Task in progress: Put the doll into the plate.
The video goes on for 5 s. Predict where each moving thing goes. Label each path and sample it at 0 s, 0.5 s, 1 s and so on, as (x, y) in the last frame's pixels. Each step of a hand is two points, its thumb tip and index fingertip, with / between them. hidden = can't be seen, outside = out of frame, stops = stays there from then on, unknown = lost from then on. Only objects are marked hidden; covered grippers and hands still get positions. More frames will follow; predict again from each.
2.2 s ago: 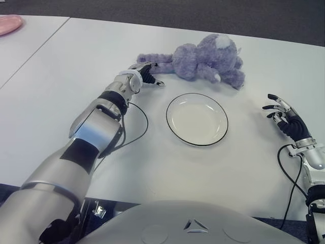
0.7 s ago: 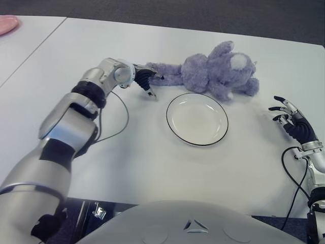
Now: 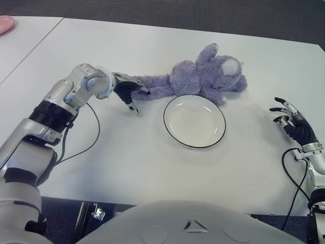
purple plush bunny: (200, 77) (200, 77) (200, 77) (199, 76) (199, 76) (199, 76) (199, 76) (198, 76) (198, 76) (195, 75) (193, 73)
left robot hand: (138, 114)/(150, 93) (138, 115)/(149, 93) (138, 111)/(149, 89) (133, 94)/(146, 67) (120, 52)/(107, 30) (115, 24)/(86, 5) (143, 51)/(134, 28) (172, 78)/(182, 51) (171, 84)/(179, 64) (169, 82)/(174, 65) (168, 84)/(171, 68)

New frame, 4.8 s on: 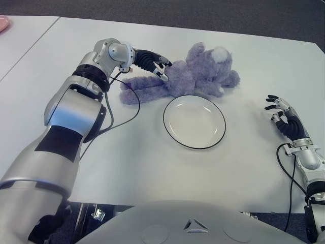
purple plush bunny: (193, 74) (193, 70) (199, 70) (205, 72) (208, 73) (205, 70) (198, 69) (193, 66) (193, 63) (194, 59) (194, 59)
left robot hand: (168, 80)/(172, 65) (168, 90)/(170, 73) (177, 94)/(175, 74) (180, 96)/(179, 73) (182, 96)/(180, 73) (178, 90)/(177, 72) (171, 85)/(172, 69) (166, 77)/(167, 61) (164, 66)/(167, 50) (162, 55)/(168, 37) (159, 51)/(167, 32)

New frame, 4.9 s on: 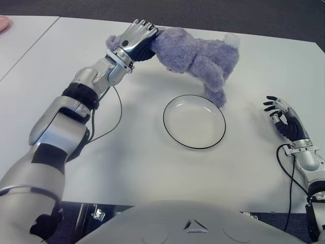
purple plush bunny: (193, 57) (196, 64) (197, 74) (199, 82) (201, 87) (200, 89) (200, 91) stops
white plate with black rim: (194, 122) (192, 124) (189, 127) (188, 128) stops
left robot hand: (159, 50)/(167, 30) (159, 56)/(167, 36) (157, 67)/(166, 47) (159, 75)/(167, 55) (160, 80)/(168, 61) (160, 82)/(168, 63) stops

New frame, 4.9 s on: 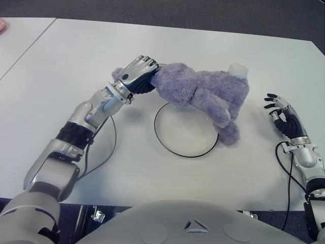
purple plush bunny: (201, 91) (201, 99) (200, 136) (203, 140) (206, 144) (207, 145) (205, 137) (204, 119) (206, 114) stops
left robot hand: (160, 84)/(169, 65) (160, 89)/(168, 70) (156, 114)/(168, 97) (158, 117)/(170, 101) (160, 120)/(173, 104) (162, 121)/(175, 106) (163, 114)/(174, 97) (166, 100)/(173, 83) (168, 97)/(175, 80) (168, 95)/(174, 78) (165, 96)/(173, 78)

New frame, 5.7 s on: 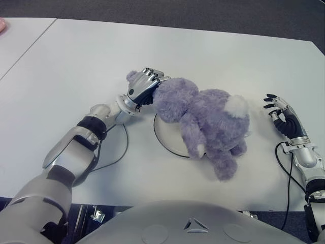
purple plush bunny: (202, 115) (199, 122) (197, 130) (198, 129) (200, 129) (203, 127) (205, 123) (207, 121) stops
white plate with black rim: (186, 129) (186, 129) (186, 129) (186, 129) (186, 129) (184, 127) (179, 124) (177, 123) stops
left robot hand: (162, 98)/(171, 78) (158, 98)/(172, 75) (158, 99)/(175, 75) (161, 100)/(178, 77) (163, 101)/(181, 79) (163, 101)/(180, 79) (161, 100)/(174, 76) (157, 97)/(168, 71) (155, 93)/(166, 67) (154, 94)/(165, 68) (131, 77)/(131, 37)

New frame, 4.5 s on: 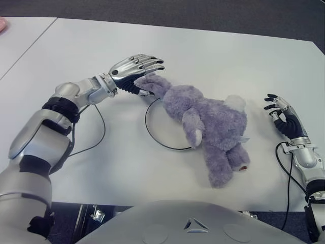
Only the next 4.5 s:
purple plush bunny: (207, 121) (207, 121) (207, 121) (206, 121) (202, 119) (197, 119) (195, 119) (198, 119) stops
white plate with black rim: (177, 123) (177, 123) (177, 123) (176, 122) (172, 122) (167, 122) stops
left robot hand: (154, 94)/(165, 68) (129, 76)/(128, 35) (116, 57)/(100, 14) (106, 39)/(79, 7) (138, 52)/(116, 34) (148, 59)/(128, 50) (144, 59)/(128, 56) (137, 56)/(124, 57) (130, 55)/(120, 57) (128, 54)/(122, 57)
right robot hand: (270, 114)/(264, 100) (270, 114)/(265, 100) (270, 114)/(265, 99) (269, 113)/(264, 99) (261, 106)/(256, 96) (242, 90)/(243, 81) (224, 81)/(233, 73) (222, 83)/(234, 73) (223, 82)/(233, 74) (223, 81)/(230, 73)

